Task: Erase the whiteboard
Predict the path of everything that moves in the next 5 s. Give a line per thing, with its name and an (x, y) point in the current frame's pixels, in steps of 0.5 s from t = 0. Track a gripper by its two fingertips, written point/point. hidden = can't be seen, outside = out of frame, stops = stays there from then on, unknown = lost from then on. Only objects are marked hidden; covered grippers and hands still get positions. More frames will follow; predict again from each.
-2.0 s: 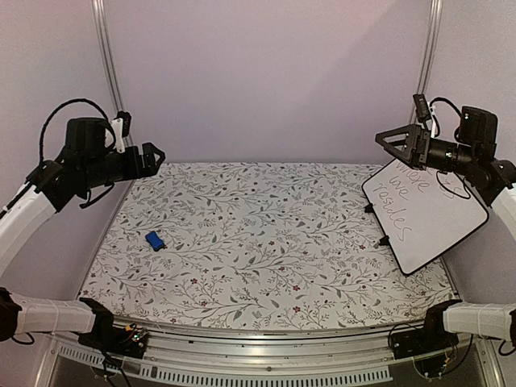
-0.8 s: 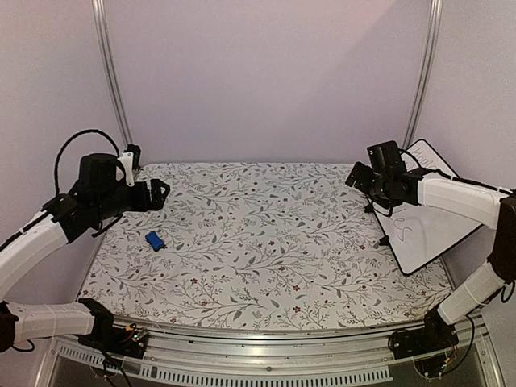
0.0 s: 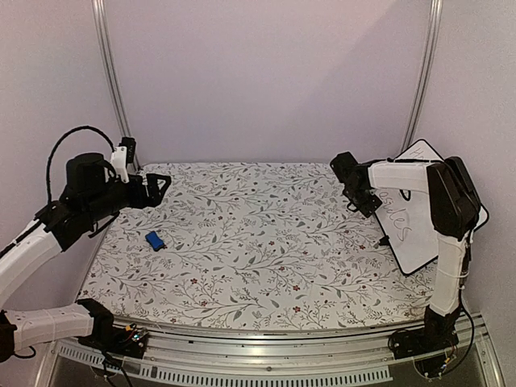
robot's right gripper: (359, 194)/(373, 208) (360, 200)/(371, 213) (365, 203)/(375, 216) (364, 200)/(373, 211) (368, 200)/(373, 206) (365, 204)/(366, 206) (357, 200)/(367, 209) (368, 201)/(376, 209) (369, 203)/(373, 207) (370, 206)/(371, 208) (365, 208)/(366, 209)

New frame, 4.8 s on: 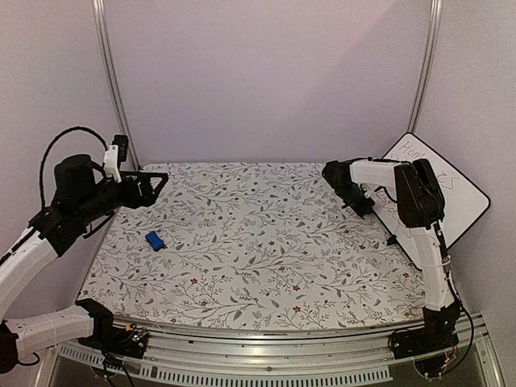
whiteboard with red writing: (419, 197) (409, 192) (397, 189) (381, 186) (361, 184) (339, 183) (325, 183) (316, 183) stops
robot's right gripper: (368, 207)/(370, 209) (357, 208)/(359, 210) (347, 209)/(349, 210) (330, 210)/(332, 211) (315, 213)/(317, 214) (294, 219)/(296, 220) (281, 221)/(284, 222) (273, 223)/(275, 224) (265, 221)/(276, 224) (252, 216)/(282, 219) (250, 206)/(283, 201)

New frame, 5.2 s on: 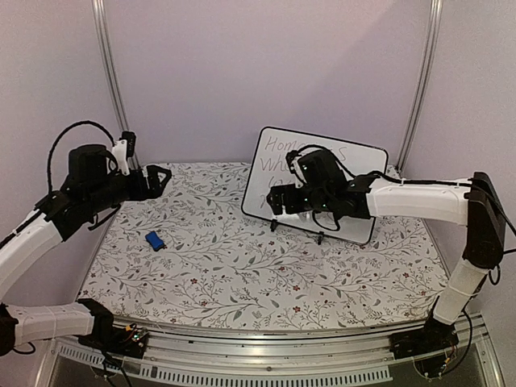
whiteboard with red writing: (314, 184) (314, 184) (314, 184) (314, 184) (314, 184) (314, 184) (314, 184) (314, 184) (310, 189) (303, 196) (300, 200)
robot's left gripper: (145, 177)/(171, 174) (177, 192)/(206, 193) (218, 205)/(248, 212) (247, 202)/(271, 208) (257, 215)/(277, 221) (263, 221)/(279, 226) (266, 221)/(278, 225) (271, 226)/(275, 228) (266, 230)/(268, 230) (254, 238)/(255, 239) (247, 242)/(249, 243)
robot's right gripper: (269, 197)/(299, 193) (318, 159)/(345, 157) (365, 155)/(390, 159) (379, 159)/(403, 166) (386, 157)/(410, 165) (387, 159)/(410, 166) (388, 158)/(411, 166) (388, 158)/(411, 165) (387, 158)/(410, 166) stops

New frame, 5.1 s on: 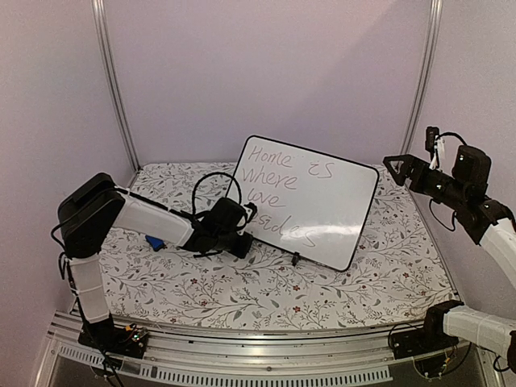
blue eraser: (155, 241) (155, 241) (155, 241) (155, 241) (155, 241) (155, 241) (155, 241) (155, 241) (155, 241) (156, 239) (158, 226)
robot's left gripper: (247, 242)/(249, 242) (240, 232)/(251, 237) (205, 220)/(235, 225) (152, 220)/(182, 208) (139, 241)/(163, 222) (145, 244)/(161, 229) (149, 244)/(161, 233) (149, 245)/(159, 235) (149, 243)/(156, 237) (151, 241)/(156, 237) (153, 228)/(157, 224)
robot's right gripper: (386, 159)/(406, 166) (385, 160)/(405, 167) (385, 159)/(404, 167) (385, 159)/(403, 166) (384, 159)/(402, 167) (383, 162)/(400, 170) (382, 164)/(400, 172) (382, 165)/(400, 173) stops

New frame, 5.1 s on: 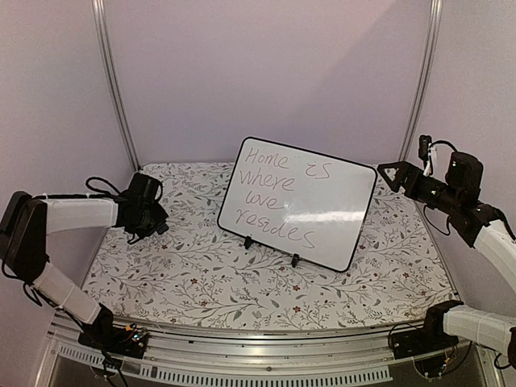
blue eraser: (159, 224) (176, 199) (192, 183) (205, 179) (212, 196) (221, 244) (227, 265) (227, 265) (227, 265) hidden hidden
robot's left gripper: (155, 224)/(159, 220) (173, 196)/(177, 193) (190, 183)/(193, 182) (202, 177)/(205, 177) (208, 182)/(211, 182) (218, 241)/(224, 242) (221, 265)/(236, 270) (225, 253)/(242, 256) (220, 262)/(238, 265) stops

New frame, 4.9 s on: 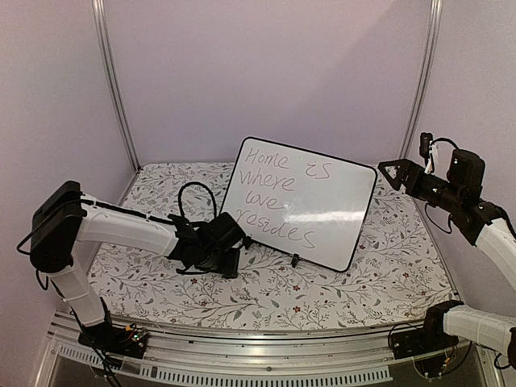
robot's left gripper: (218, 263)/(236, 265) (219, 266)/(237, 267) (210, 265)/(227, 267) (214, 255)/(230, 259) (217, 252)/(231, 257) (217, 257)/(231, 262) stops

